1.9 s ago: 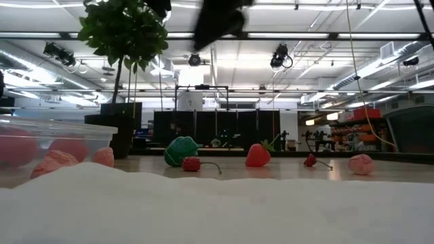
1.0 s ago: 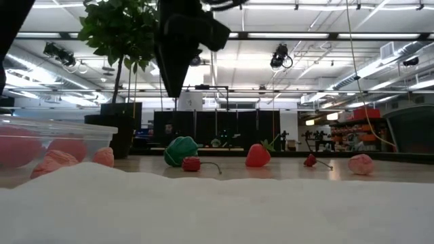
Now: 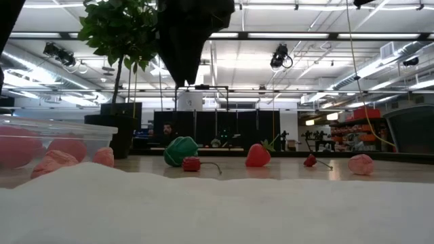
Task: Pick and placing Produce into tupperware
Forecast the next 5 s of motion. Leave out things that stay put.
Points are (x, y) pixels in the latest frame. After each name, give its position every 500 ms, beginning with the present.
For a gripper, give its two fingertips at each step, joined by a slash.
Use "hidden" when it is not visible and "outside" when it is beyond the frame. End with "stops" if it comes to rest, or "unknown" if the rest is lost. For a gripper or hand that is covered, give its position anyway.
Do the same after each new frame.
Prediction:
robot's left gripper: (181, 87)/(191, 85) (158, 82)/(171, 83) (179, 88)/(191, 86) (175, 110)/(188, 107) (161, 114)/(173, 108) (168, 112)/(180, 104) (174, 109)/(187, 99) (167, 132)/(192, 120) (166, 151)/(194, 143) (171, 154)/(200, 147) (177, 158)/(200, 154)

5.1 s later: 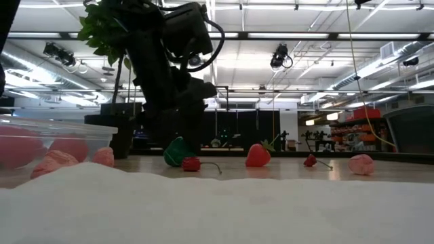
green toy bell pepper: (181, 152) (176, 142) (130, 108) (87, 101) (48, 135) (34, 150) stops
robot's left gripper: (178, 158)/(199, 154) (176, 150)/(194, 145) (148, 115)/(162, 108) (73, 96)/(88, 89) (44, 101)/(65, 91) (81, 93)/(101, 71) (150, 77)/(160, 43) (181, 61)/(186, 21) (183, 59)/(192, 16) (181, 72)/(193, 40) (189, 59)/(194, 29)
robot's right gripper: outside/(355, 1) outside/(355, 1) outside/(355, 1) outside/(355, 0) outside/(355, 0) outside/(355, 0) outside/(355, 0) outside/(355, 0) outside outside outside

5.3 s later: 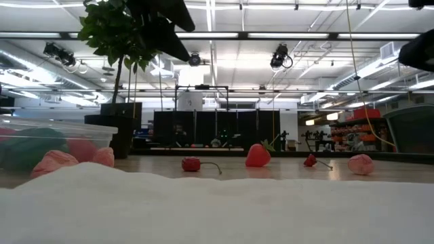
small orange-red fruit: hidden hidden hidden hidden (368, 98) (161, 9) (58, 73) hidden hidden hidden hidden
robot's left gripper: (189, 59)/(193, 29) (188, 58)/(193, 28) (188, 58)/(193, 28) (187, 58)/(191, 29) (182, 39)/(186, 1) outside outside outside outside stops
robot's right gripper: outside outside outside outside (352, 99)/(347, 99) (150, 6)/(151, 10) (44, 68)/(49, 70) (51, 84)/(65, 86) (200, 124)/(199, 123) (201, 142)/(204, 139) (206, 167)/(208, 163)

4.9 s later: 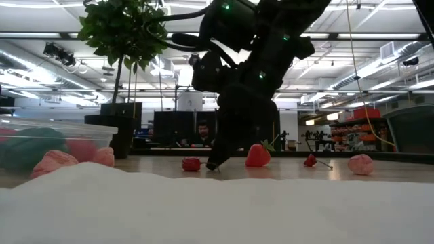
red pepper with curved stem: (193, 164) (193, 164) (193, 164) (193, 164) (193, 164) (193, 164) (193, 164) (194, 164) (190, 158) (153, 109) (76, 11)
robot's right gripper: (207, 169)/(208, 165) (205, 148)/(209, 147) (208, 157)/(214, 155) (207, 157)/(215, 157) (202, 140)/(209, 143) (205, 143)/(213, 144) (204, 142)/(212, 142) (203, 157)/(211, 156) (202, 173)/(209, 170) (151, 117)/(152, 117) (78, 2)/(79, 3)

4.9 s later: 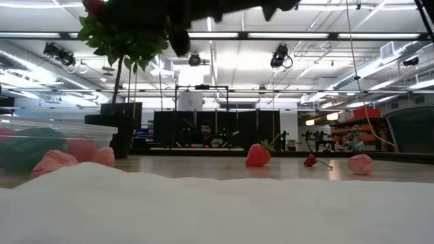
red pepper with curved stem: (95, 6) (2, 32) hidden hidden hidden hidden hidden hidden hidden hidden hidden
small red pepper with stem: (312, 161) (312, 161) (312, 161) (312, 161) (312, 161) (312, 161) (312, 161) (312, 161) (312, 161) (277, 111) (250, 73)
robot's right gripper: (94, 13)/(95, 13) (1, 40)/(1, 40) (31, 100)/(44, 103) (186, 98)/(188, 98) (268, 54)/(271, 55) (327, 112)/(332, 116) (325, 135)/(330, 141) (312, 153)/(318, 158) (313, 168)/(319, 168) (309, 161)/(309, 162) (224, 4)/(224, 4)

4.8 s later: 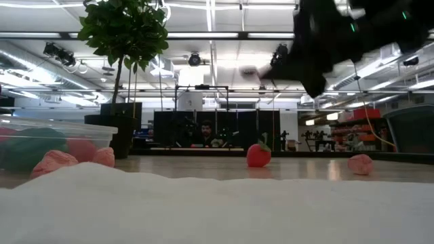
small red pepper with stem: (250, 73) hidden (20, 41) hidden hidden hidden hidden hidden hidden hidden hidden
robot's right gripper: (257, 75)/(257, 75) outside (34, 51)/(35, 52) (48, 101)/(55, 102) (93, 75)/(100, 79) (239, 131)/(232, 124) (245, 112)/(246, 108) (240, 125)/(242, 120) (239, 141)/(240, 134) (248, 150)/(250, 146) (228, 138)/(228, 138)

